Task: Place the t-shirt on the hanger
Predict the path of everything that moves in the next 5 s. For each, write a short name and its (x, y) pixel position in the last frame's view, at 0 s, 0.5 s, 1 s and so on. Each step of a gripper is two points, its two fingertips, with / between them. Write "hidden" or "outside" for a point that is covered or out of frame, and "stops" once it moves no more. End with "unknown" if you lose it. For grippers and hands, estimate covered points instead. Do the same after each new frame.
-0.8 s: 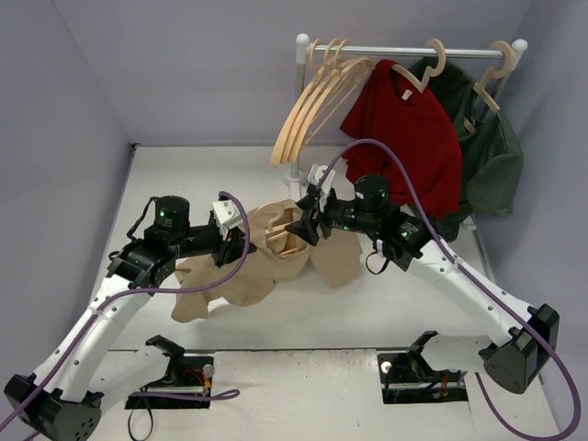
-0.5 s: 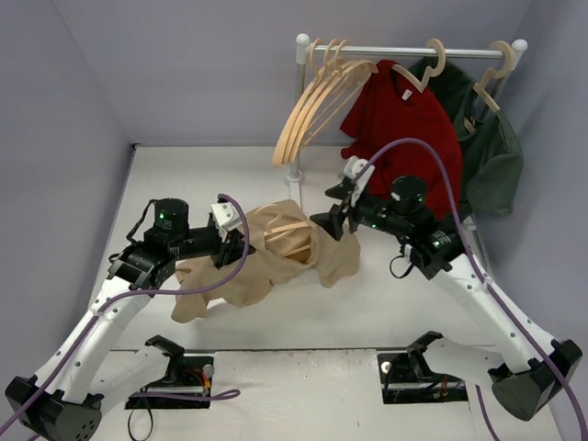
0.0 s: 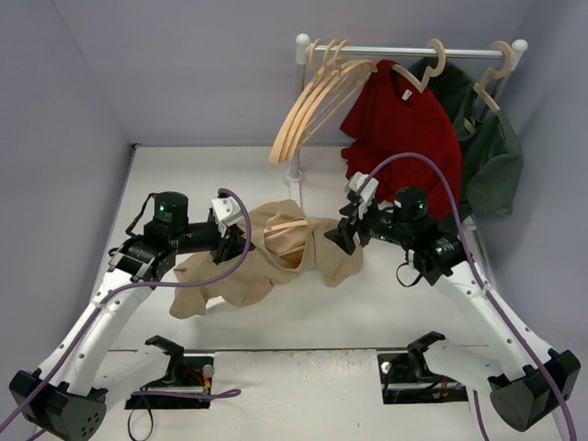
tan t-shirt: (266, 257) (266, 256) (267, 256) (269, 256) (271, 257) (280, 261) (271, 227) (244, 186) (261, 234) (309, 259) (338, 245)
light wooden hanger: (281, 236) (280, 237) (280, 235) (281, 238) (280, 240) (279, 233) (266, 182) (247, 125) (271, 193) (327, 207) (373, 184)
robot's left gripper: (253, 243)/(254, 244) (255, 244)/(255, 245) (257, 240)/(257, 242) (259, 243)/(259, 245) (255, 242)/(255, 245) (236, 229)/(238, 237) (169, 175)/(184, 184) (96, 174)/(118, 176) (86, 182)/(109, 183) (107, 180)/(128, 181) (142, 190)/(160, 192)
robot's right gripper: (326, 232)/(338, 213) (320, 234)/(330, 214) (317, 238)/(318, 231) (313, 241)/(314, 234) (311, 243)/(311, 239) (320, 233)/(320, 230) (320, 194)/(321, 191) (301, 102)/(303, 100) (311, 183)/(312, 181) (368, 218)/(370, 217) (401, 204)/(402, 203)

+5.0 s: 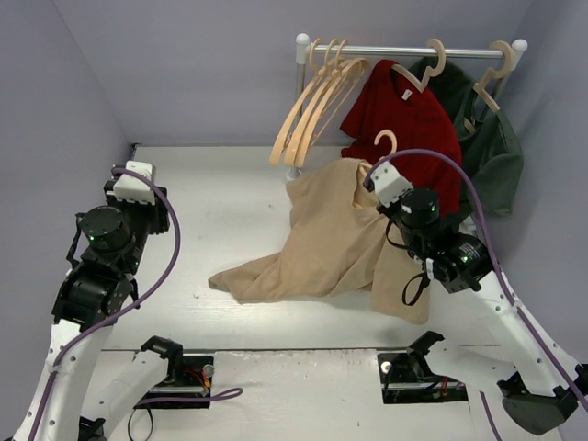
tan t-shirt: (340, 244) (369, 203) (378, 180) (377, 171) (381, 179) (381, 171) (373, 168) (365, 171) (365, 171) (370, 170) (372, 170)
light wooden hanger: (376, 183) (388, 139) (388, 107) (388, 95) (407, 103) (408, 90) (393, 86) (381, 92) (379, 96) (384, 98) (385, 98)
bunch of empty wooden hangers: (319, 101) (318, 101) (316, 100) (314, 97) (320, 100) (318, 100) (317, 101) (330, 102) stops
robot's left gripper: (146, 191)/(163, 193) (155, 199)/(172, 201) (155, 202)/(172, 205) (156, 202)/(172, 205) (156, 202)/(173, 205) (156, 202)/(173, 205) (156, 203)/(172, 205) (155, 203)/(171, 205) (154, 203)/(171, 205) (155, 203)/(172, 205) (155, 209)/(183, 213)
robot's right gripper: (408, 196)/(409, 195) (434, 144)/(435, 143) (419, 116)/(420, 115) (418, 107)/(420, 105) (433, 122)/(435, 121) (443, 103)/(445, 102) (418, 98)/(420, 97) (405, 107)/(406, 106) (388, 124)/(417, 106) (414, 148)/(460, 139) (454, 222)/(500, 230)

